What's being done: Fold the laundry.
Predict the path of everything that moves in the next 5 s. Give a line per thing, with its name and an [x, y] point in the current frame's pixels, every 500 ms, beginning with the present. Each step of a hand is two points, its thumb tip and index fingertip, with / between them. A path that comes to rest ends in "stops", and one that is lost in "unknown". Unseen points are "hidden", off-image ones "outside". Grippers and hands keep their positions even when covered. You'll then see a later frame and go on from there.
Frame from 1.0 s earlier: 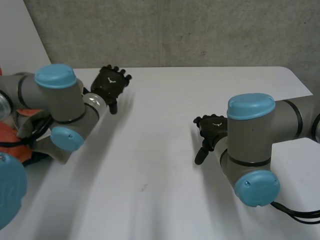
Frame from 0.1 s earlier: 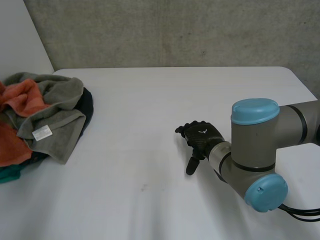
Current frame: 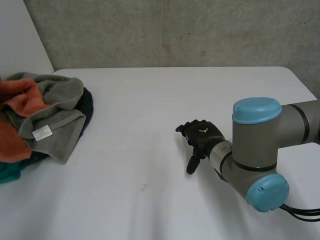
orange towel: [12, 120] [69, 86] [168, 163] [168, 163] [168, 160] [168, 149] [169, 139] [169, 141] [169, 142] [165, 137] [157, 128]
left robot hand: outside outside [153, 155]/[169, 108] [128, 161]/[137, 120] [139, 168]/[144, 142] [128, 171]/[137, 137] [117, 175]/[130, 133] [119, 195]/[133, 154] [123, 209]/[138, 173] [125, 185]/[138, 156] [121, 130]/[132, 105]
right robot hand: [190, 172]/[177, 130] [211, 140]/[203, 97] [231, 129]/[219, 88] [224, 149]/[198, 116] [195, 138]/[182, 119] [196, 135]/[182, 106] [197, 133]/[182, 94] [223, 151]/[208, 109] [233, 163]/[219, 119] [220, 160]/[208, 118] [191, 150]/[187, 112]

